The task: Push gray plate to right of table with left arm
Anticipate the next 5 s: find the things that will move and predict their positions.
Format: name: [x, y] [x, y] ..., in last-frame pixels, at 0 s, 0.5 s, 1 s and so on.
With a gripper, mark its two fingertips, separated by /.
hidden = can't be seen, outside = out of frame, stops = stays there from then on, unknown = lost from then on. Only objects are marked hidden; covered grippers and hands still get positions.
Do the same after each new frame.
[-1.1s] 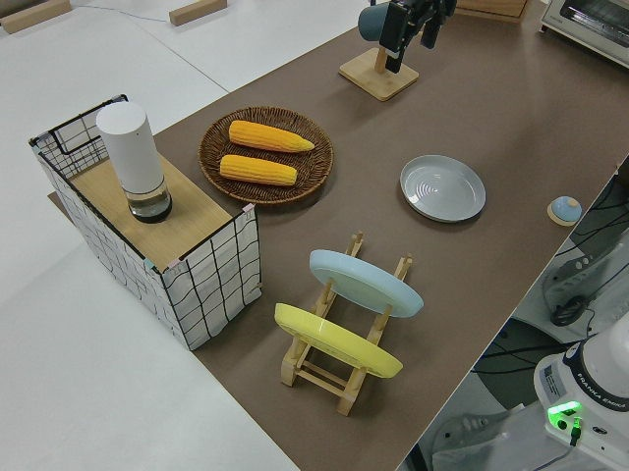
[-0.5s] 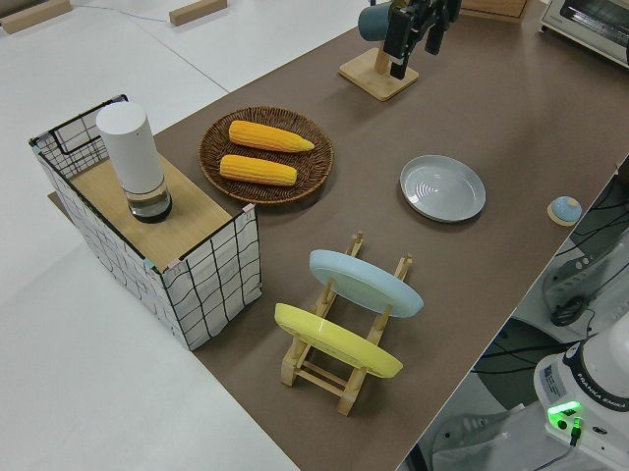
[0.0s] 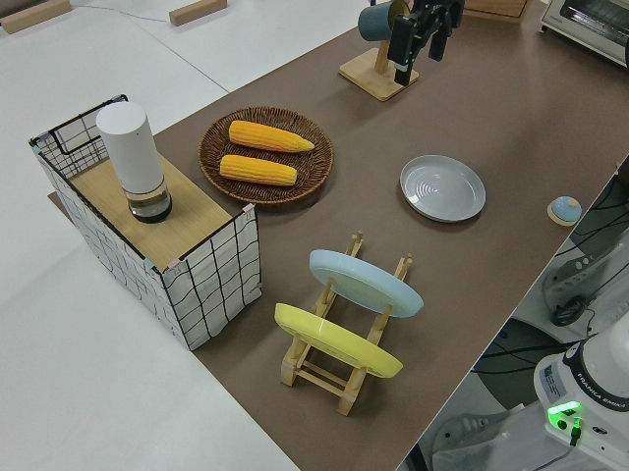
gray plate: [442, 188] [442, 188] [442, 188] [442, 188] [442, 188] [442, 188] [442, 189] [443, 189] [449, 183] [464, 168] [476, 154]
black robot gripper: [401, 83]/[434, 59] [397, 110]/[429, 84] [403, 154]/[433, 127] [408, 189]/[436, 162] [410, 206]/[438, 178] [413, 222]/[440, 193] [418, 222]/[432, 206] [422, 216]/[426, 212] [429, 209]/[433, 205] [446, 193]/[450, 189] [460, 178]/[464, 174]

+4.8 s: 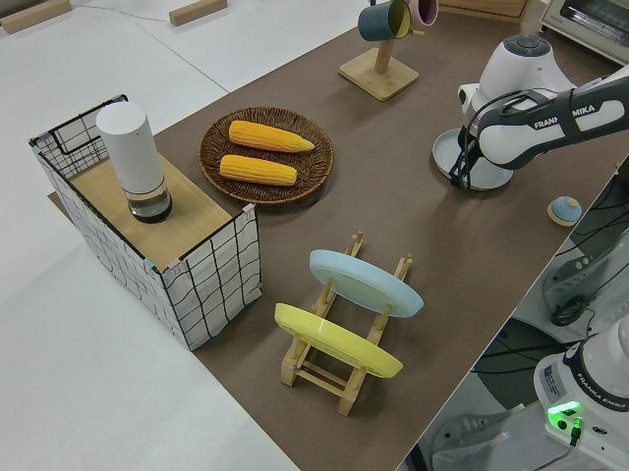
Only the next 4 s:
gray plate: [473, 159] [482, 146] [499, 129] [516, 112] [524, 102] stops
black robot gripper: [456, 184]/[460, 180] [466, 170]/[470, 166] [484, 152]/[488, 149] [503, 134]/[506, 131] [512, 124]/[514, 121] [507, 129]/[523, 112] [484, 126]/[509, 101] [448, 112]/[477, 88] [412, 99]/[444, 75]

